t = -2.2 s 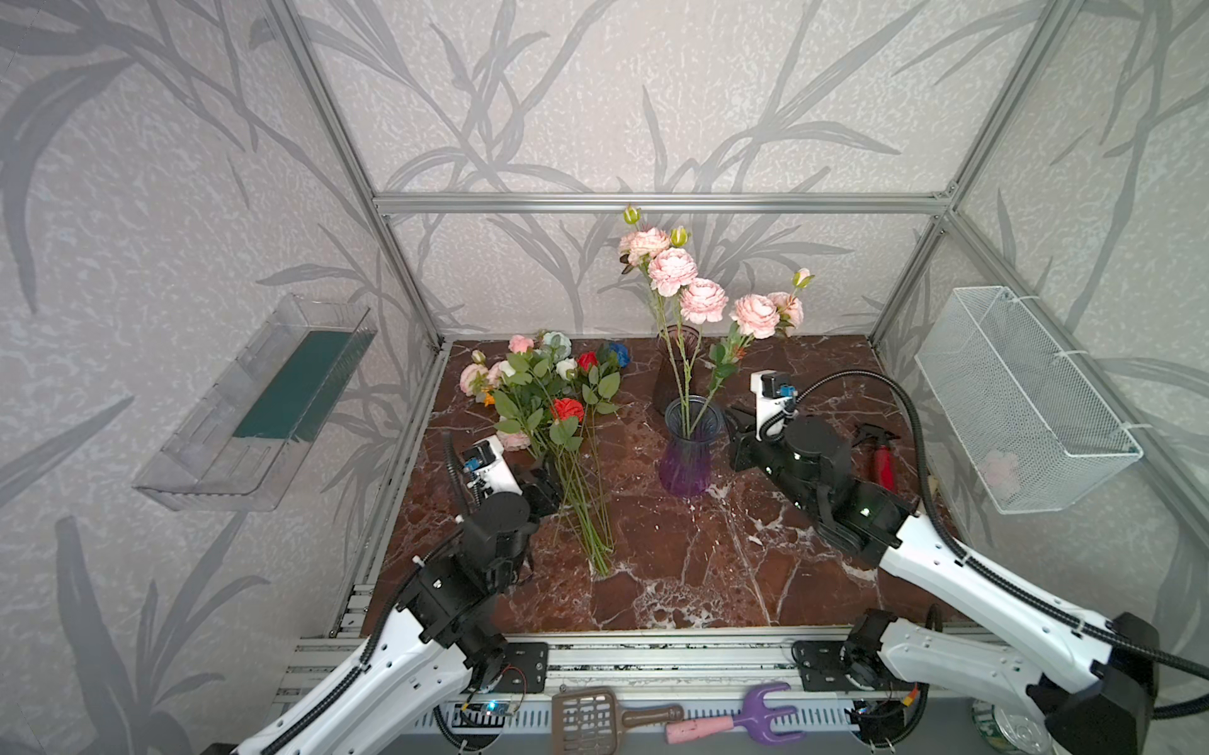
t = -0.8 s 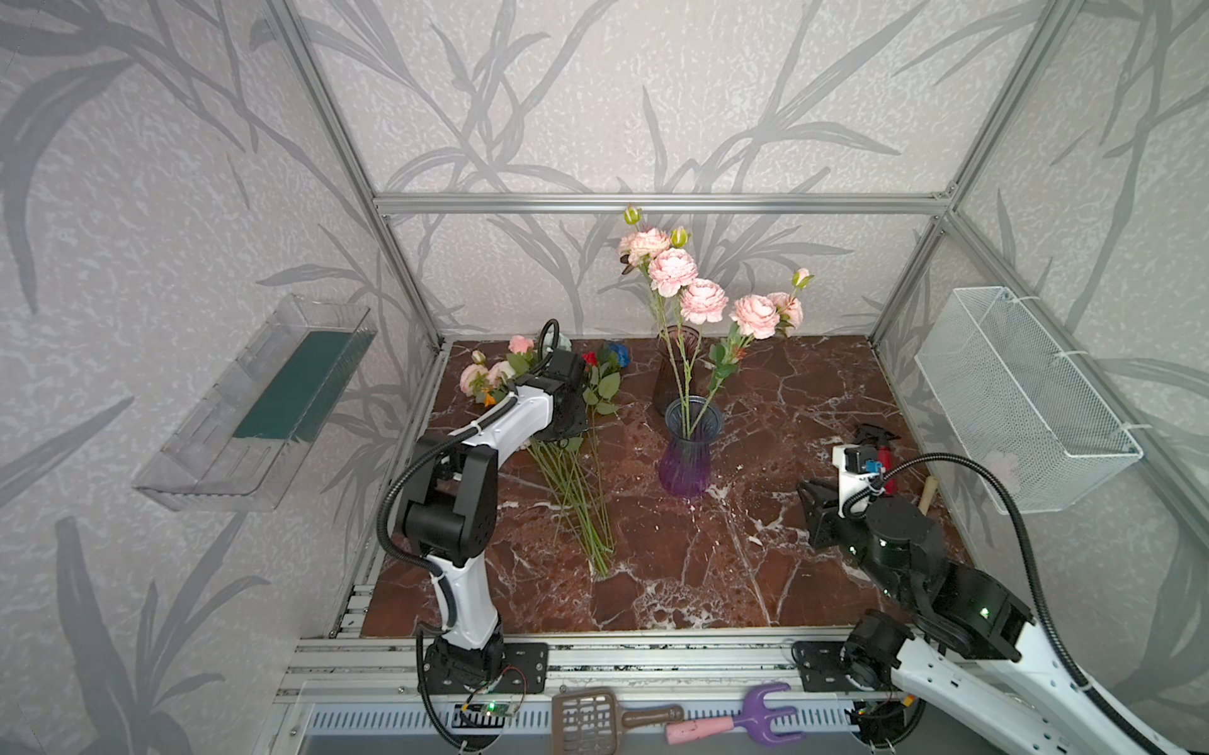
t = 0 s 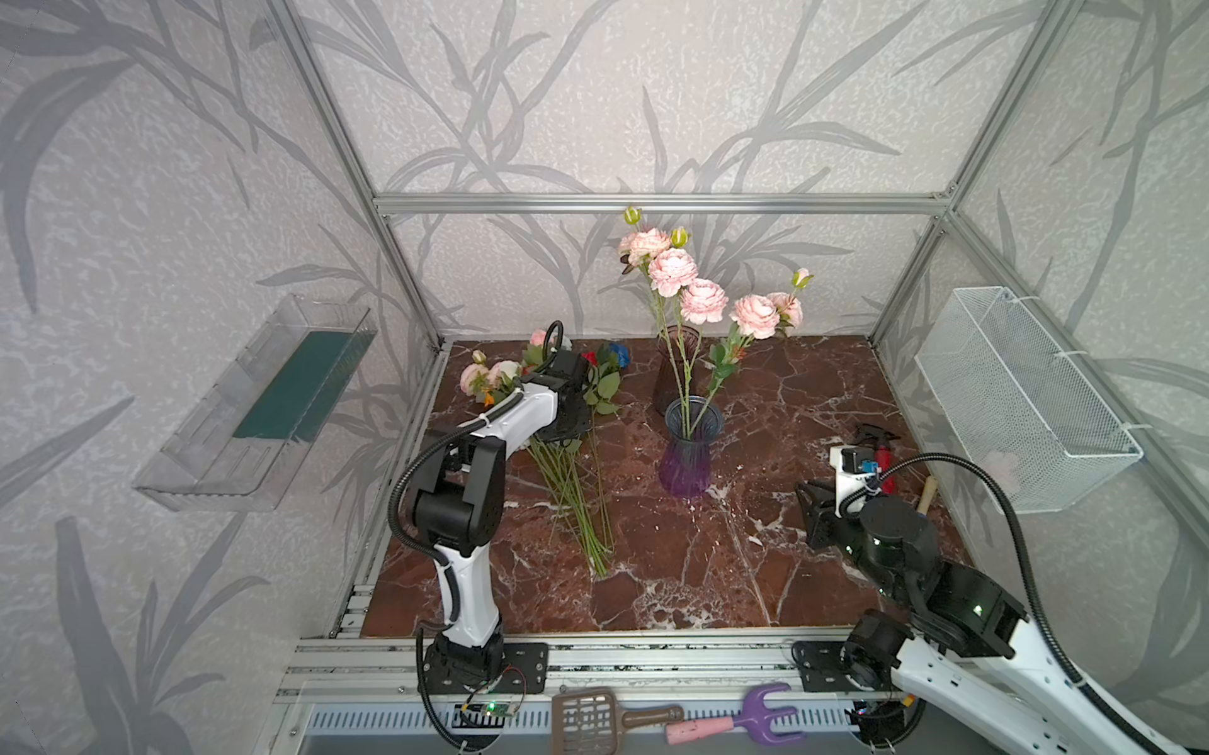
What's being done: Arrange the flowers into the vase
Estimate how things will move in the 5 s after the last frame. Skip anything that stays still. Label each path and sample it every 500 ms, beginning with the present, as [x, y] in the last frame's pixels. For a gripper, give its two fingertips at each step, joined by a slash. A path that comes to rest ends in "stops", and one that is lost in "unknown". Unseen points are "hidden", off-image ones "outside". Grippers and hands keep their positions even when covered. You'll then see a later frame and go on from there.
pink rose: [557, 410] [561, 377] [597, 375] [624, 376] [633, 377] [633, 377] [656, 311] [687, 280] [698, 305] [689, 353] [659, 370]
robot's left gripper: [569, 430]/[569, 430] [569, 397]/[570, 397] [596, 382]/[596, 382] [652, 414]/[652, 414] [653, 416]/[653, 416] [635, 416]/[652, 425] [511, 440]/[540, 433] [497, 457]/[524, 445] [499, 457]/[527, 445] [507, 455]/[535, 443] [509, 454]/[536, 442]
robot's right gripper: [795, 483]/[806, 482] [790, 480]/[801, 479] [755, 460]/[767, 455] [665, 458]/[680, 444] [647, 443]/[654, 437] [640, 439]/[641, 438] [665, 383]/[665, 382] [714, 305]/[715, 305] [700, 373]/[701, 373] [702, 385]/[709, 383] [708, 384]/[718, 382]

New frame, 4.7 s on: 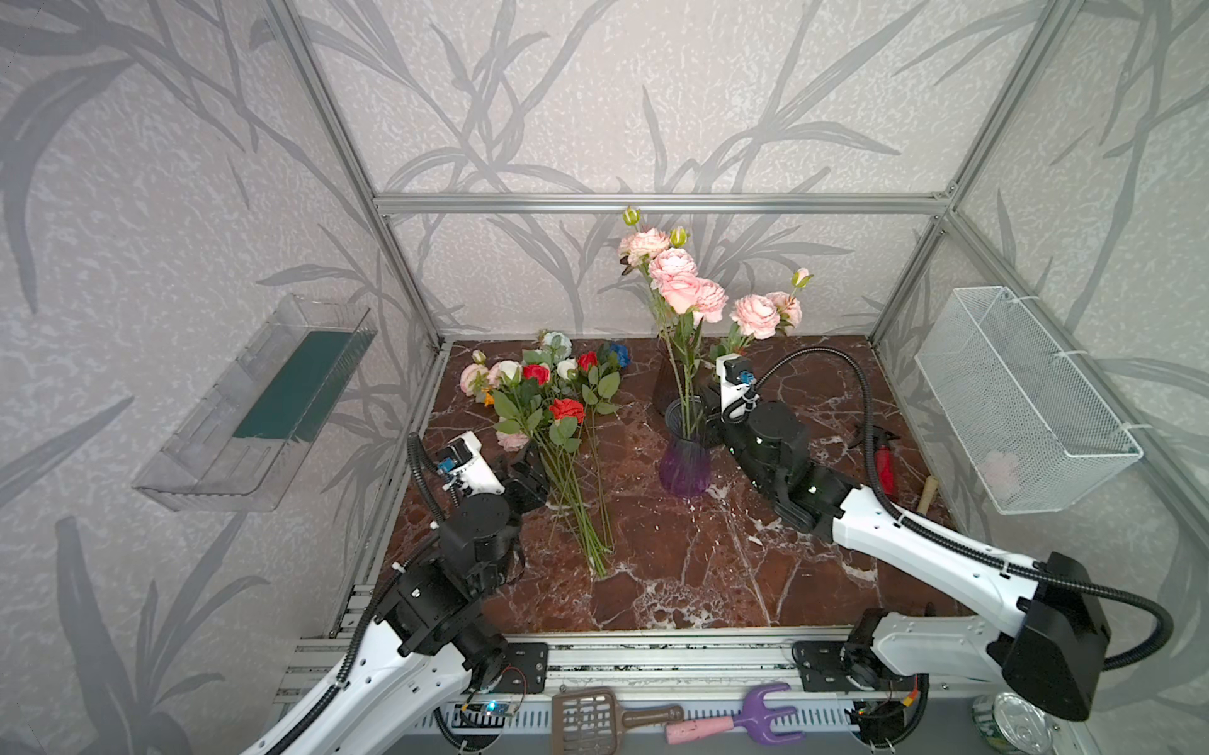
robot's left gripper: [507, 455]/[535, 443] [512, 454]/[539, 442] [530, 457]/[560, 447] [566, 462]/[582, 460] [567, 481]/[577, 481] [571, 480]/[571, 480] [574, 468]/[574, 468] [577, 469]/[585, 468] [587, 465]/[595, 465] [588, 469]/[589, 469] [595, 444]/[595, 444]
robot's right gripper: [701, 384]/[710, 382] [713, 387]/[724, 384] [748, 392]/[761, 390] [789, 445]/[802, 444] [802, 464]/[814, 463] stops

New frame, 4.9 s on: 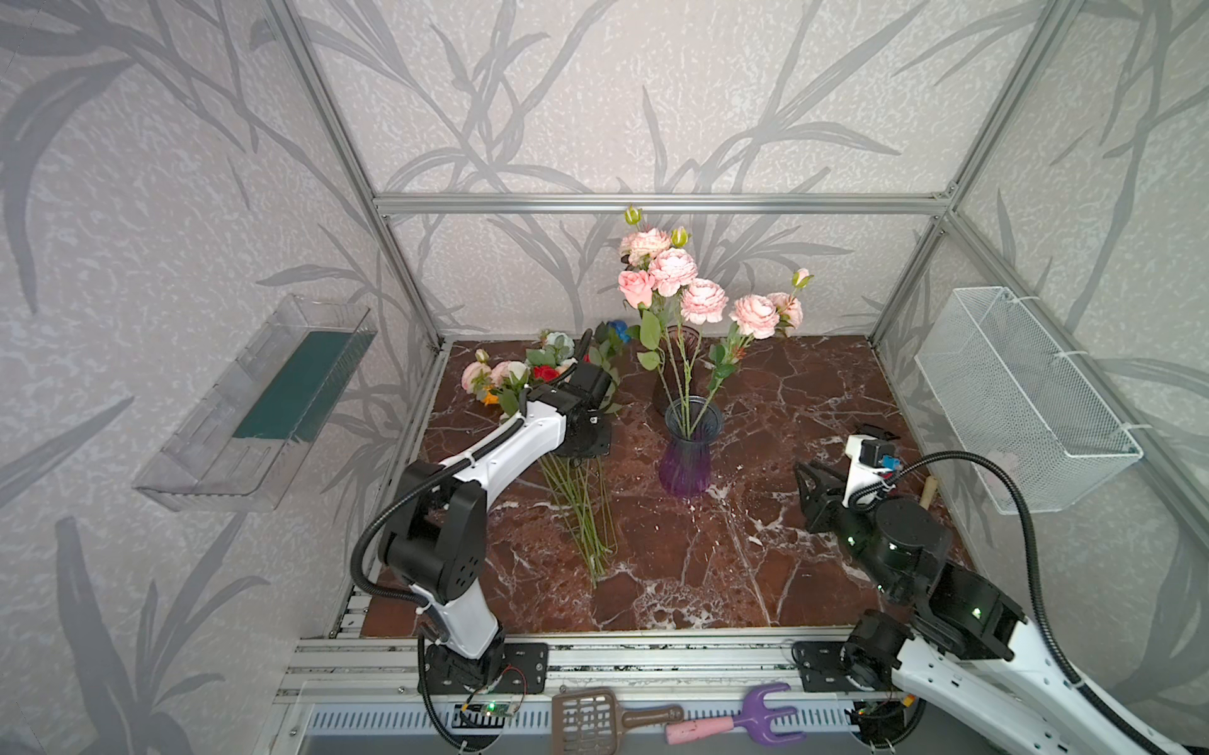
blue rose: [599, 410] [572, 370] [521, 327] [650, 334] [697, 344] [693, 341] [696, 323] [767, 236] [738, 262] [700, 330] [691, 355]
robot's left gripper: [594, 448]/[594, 448] [582, 436]/[582, 436] [555, 419]/[555, 419] [650, 442]/[650, 442] [660, 445]/[660, 445] [656, 442]/[656, 442] [634, 432]/[658, 451] [580, 428]/[612, 442] stops
robot's right gripper: [796, 463]/[809, 462] [792, 463]/[805, 462] [741, 447]/[757, 438] [684, 425]/[700, 407] [664, 402]/[680, 388] [660, 387]/[662, 386] [658, 380]/[658, 380] [709, 310]/[709, 310] [711, 312]/[711, 312] [697, 377]/[698, 377] [704, 378]/[713, 375]

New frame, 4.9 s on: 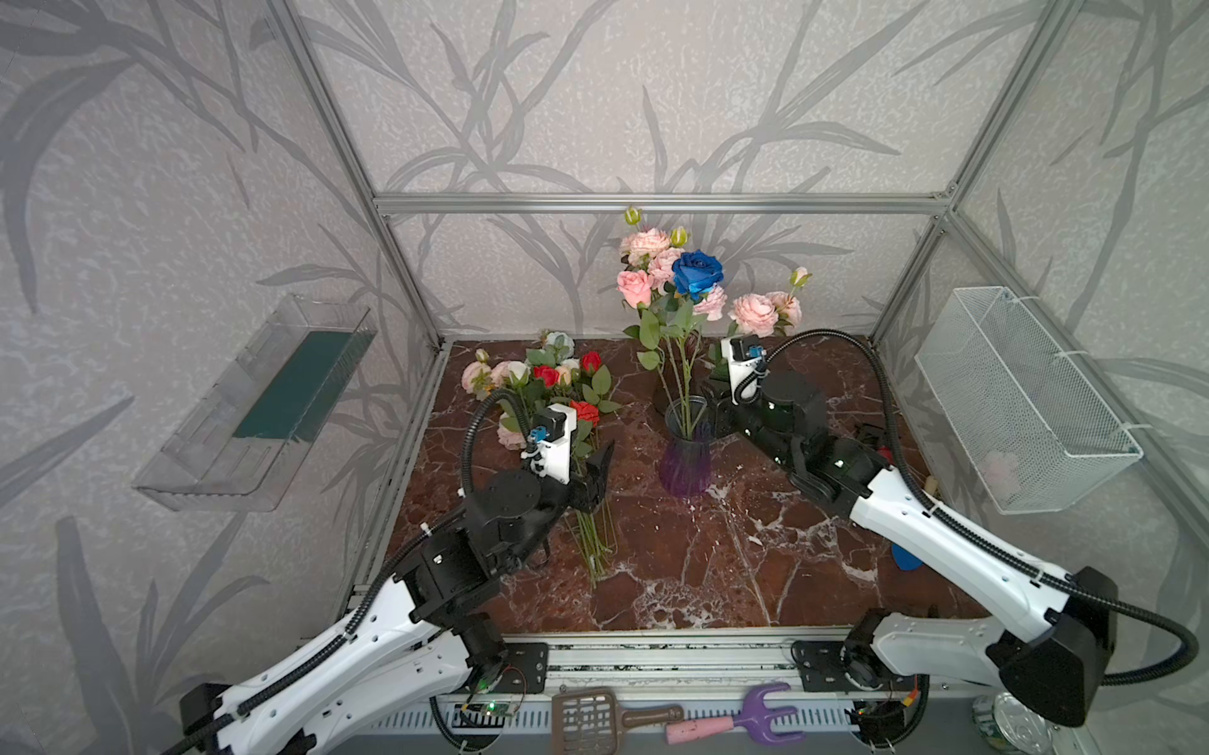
white rose: [542, 447] [542, 447] [542, 447] [542, 447] [542, 447] [535, 424] [525, 385] [541, 337] [643, 343] [693, 351] [701, 348]
robot's left gripper: [580, 430]/[612, 441] [579, 429]/[612, 440] [537, 445]/[565, 437] [540, 492]/[558, 481] [552, 501]/[558, 497] [549, 496]/[549, 496] [542, 449]/[542, 449] [571, 419]/[572, 419] [657, 440]/[657, 440] [680, 443]/[680, 443] [680, 442]/[680, 442]
robot's right gripper: [702, 380]/[710, 377] [719, 376]/[728, 374] [764, 411]/[776, 408] [773, 432]/[784, 429] [771, 435]/[782, 433] [770, 435]/[781, 433] [769, 435]/[780, 433] [743, 436]/[756, 430] [715, 429]/[730, 413] [687, 416]/[703, 401] [670, 400]/[671, 400]

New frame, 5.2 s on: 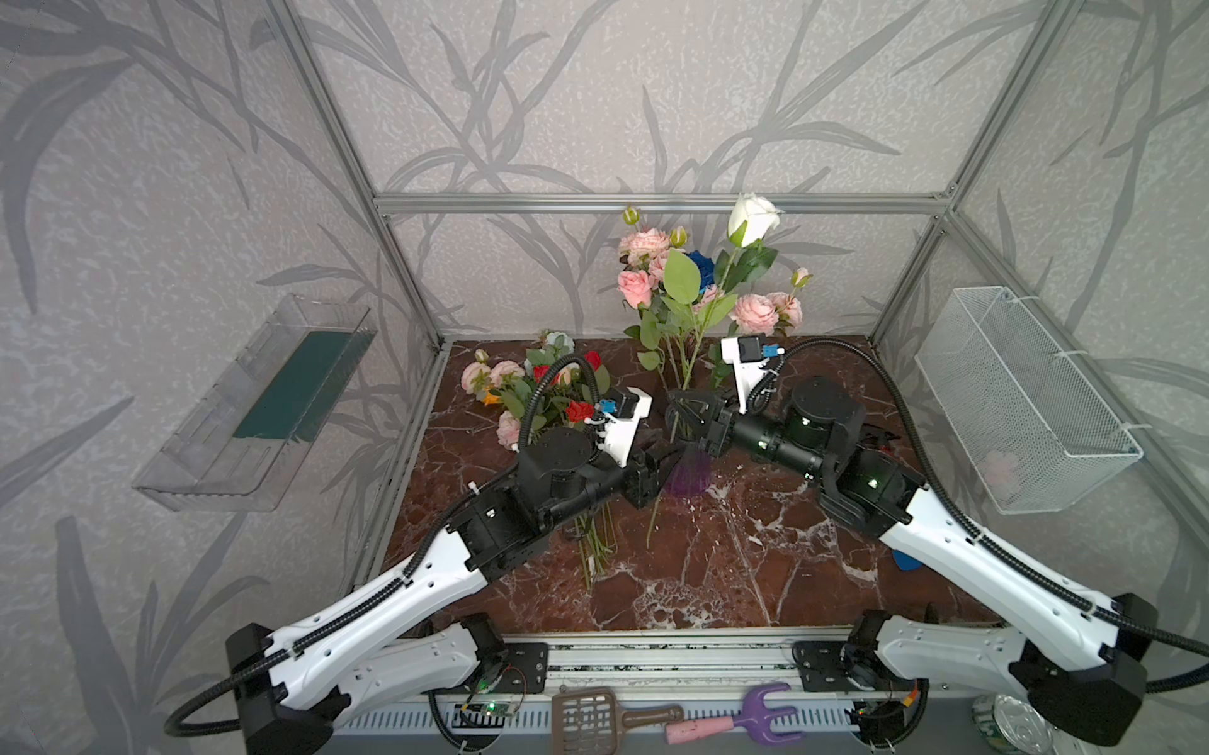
white rose: [703, 345] [702, 341] [701, 336] [703, 340] [714, 376] [720, 388] [725, 383] [740, 379] [760, 397] stops
robot's left gripper: [662, 432]/[682, 447] [577, 434]/[609, 446] [550, 442]/[582, 451] [558, 445]/[590, 452] [568, 444]/[601, 451] [575, 443]/[608, 446] [564, 440]/[595, 438] [558, 453]/[575, 448] [568, 503]/[579, 499] [576, 522]/[581, 520] [577, 525]/[582, 523]
robot's right gripper: [671, 395]/[672, 395] [724, 330]/[725, 330] [708, 319]/[709, 318] [700, 363]/[713, 358] [715, 369]/[731, 364] [728, 384]/[749, 378] [727, 409]/[750, 400] [767, 421]/[782, 415] [784, 451]/[797, 447] stops

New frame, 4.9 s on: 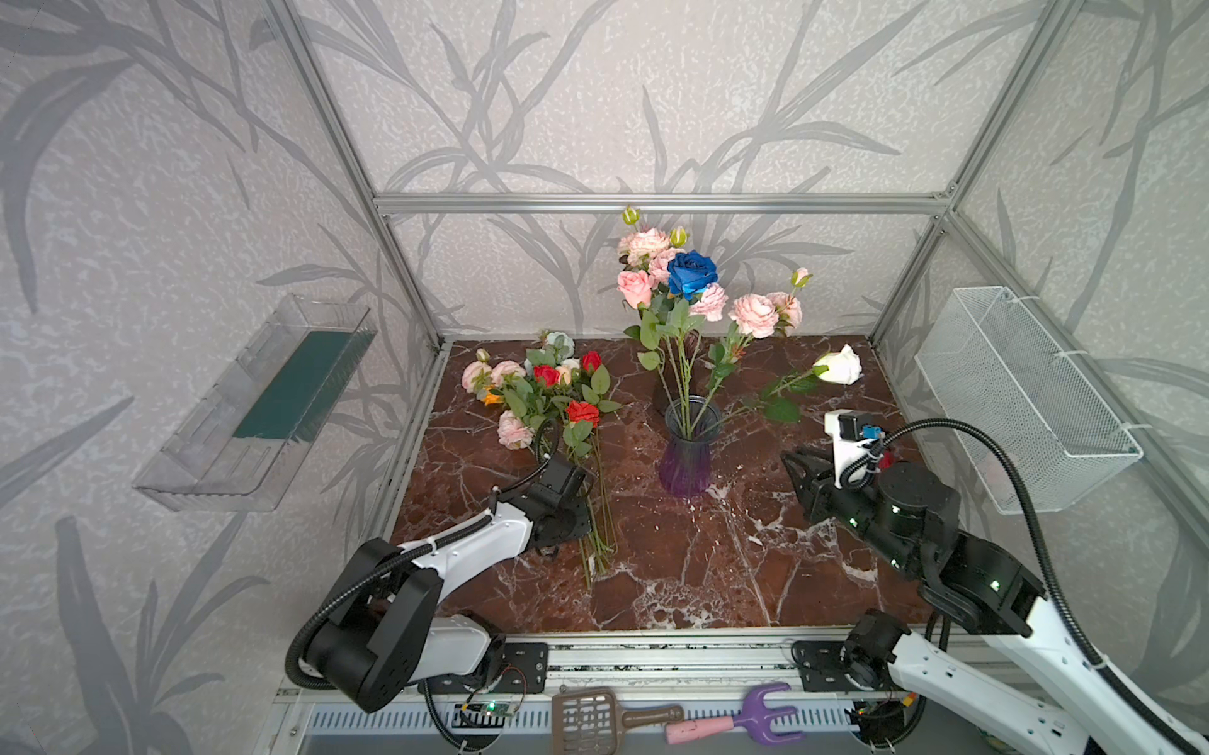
orange-red rose: [582, 474] [576, 452] [568, 399] [642, 375] [663, 370] [665, 368] [677, 361] [719, 324] [715, 329] [696, 385] [690, 400]
robot's left gripper: [575, 526]/[583, 523] [574, 512]/[574, 512] [572, 456]/[572, 456] [633, 445]/[633, 445] [652, 449]/[652, 450] [649, 450]/[650, 450] [615, 441]/[641, 456] [581, 443]/[610, 453] stops
robot's right gripper: [782, 452]/[794, 449] [784, 452]/[796, 449] [779, 443]/[796, 436] [696, 439]/[713, 425] [637, 414]/[653, 399] [630, 401]/[637, 397] [638, 392]/[639, 391] [690, 345]/[691, 345] [690, 342]/[691, 342] [685, 376]/[702, 368] [696, 379]/[719, 369]

